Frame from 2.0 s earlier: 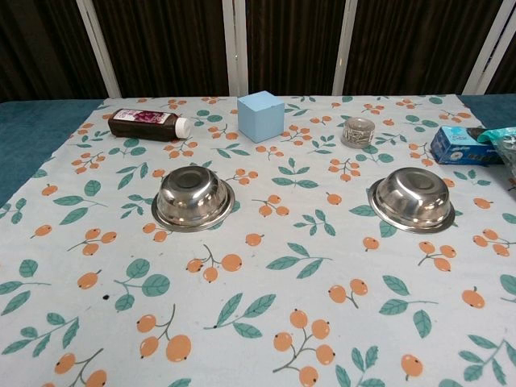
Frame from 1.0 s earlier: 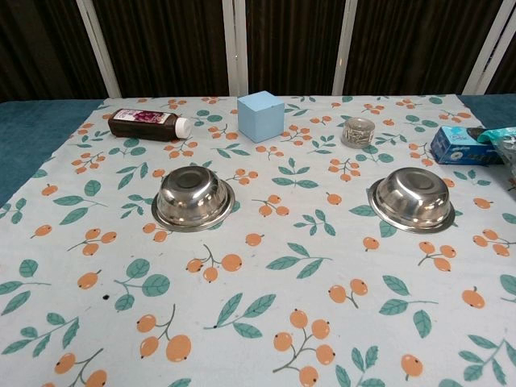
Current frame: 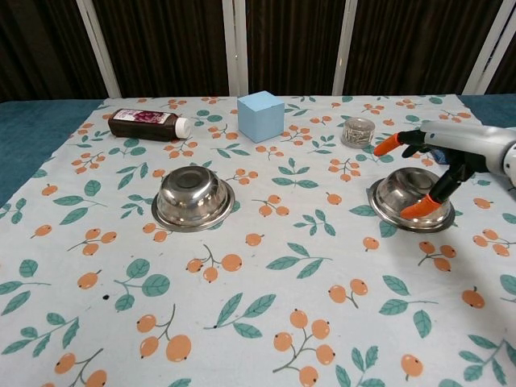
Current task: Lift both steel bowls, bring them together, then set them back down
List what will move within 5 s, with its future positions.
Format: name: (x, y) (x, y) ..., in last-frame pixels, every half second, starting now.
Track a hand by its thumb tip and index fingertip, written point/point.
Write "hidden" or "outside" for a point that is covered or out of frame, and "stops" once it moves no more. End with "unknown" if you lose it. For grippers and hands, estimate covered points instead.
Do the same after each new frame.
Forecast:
steel bowl: (193, 199) (193, 199) (193, 199) (193, 199) (193, 199) (193, 199) (193, 199) (193, 199) (193, 199) (191, 202) (197, 183)
steel bowl: (412, 200) (412, 200) (409, 202) (405, 204) (401, 190) (414, 164) (433, 140) (449, 129) (455, 131) (464, 132) (464, 122)
left robot hand: outside outside outside outside (0, 181)/(22, 88) (56, 202)/(110, 121) (158, 219)/(206, 157) (184, 222)/(226, 163) (181, 223)/(221, 168) (184, 228)/(220, 177) (196, 209)/(225, 158)
right robot hand: (401, 214)/(375, 153) (401, 214)/(377, 160) (408, 221)/(385, 168) (405, 223)/(384, 173) (402, 209)/(380, 158) (416, 184)/(392, 132) (436, 161)/(411, 107) (452, 149)/(426, 94) (458, 151)/(433, 96) (466, 151)/(442, 97) (467, 139)/(444, 86)

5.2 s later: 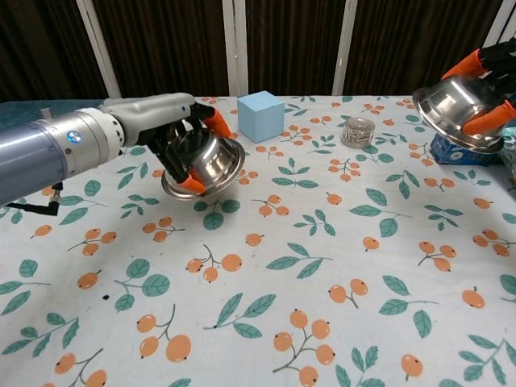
steel bowl: (202, 164) (195, 94) (195, 75) (223, 78) (245, 74) (251, 75) (253, 71) (244, 69) (213, 89) (168, 126) (133, 171)
steel bowl: (460, 114) (414, 73) (366, 66) (326, 75) (295, 84) (290, 74) (290, 80) (293, 86) (325, 111) (366, 146) (385, 158)
left robot hand: (203, 189)/(228, 135) (198, 110)/(208, 49) (203, 91)/(204, 25) (233, 99)/(230, 25) (256, 101)/(250, 15) (260, 106)/(254, 15) (264, 107)/(259, 10) (255, 108)/(252, 7) (220, 124)/(228, 36) (170, 154)/(191, 88) (137, 194)/(160, 143)
right robot hand: (463, 129)/(442, 78) (416, 73)/(426, 37) (372, 56)/(382, 40) (333, 66)/(344, 51) (300, 74)/(311, 59) (294, 63)/(305, 51) (296, 69)/(308, 53) (300, 76)/(311, 56) (333, 112)/(327, 78) (374, 163)/(346, 112) (397, 179)/(362, 129)

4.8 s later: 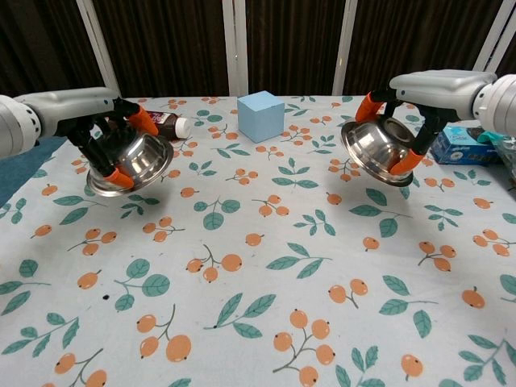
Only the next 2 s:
steel bowl: (129, 161) (139, 185) (154, 198) stops
steel bowl: (379, 151) (393, 168) (393, 189) stops
left robot hand: (132, 185)/(156, 132) (143, 207)/(168, 160) (159, 213)/(192, 148) (144, 172)/(178, 94) outside
right robot hand: (391, 172)/(357, 120) (406, 189)/(368, 141) (403, 205)/(361, 146) (428, 152)/(401, 80) (514, 113)/(505, 38)

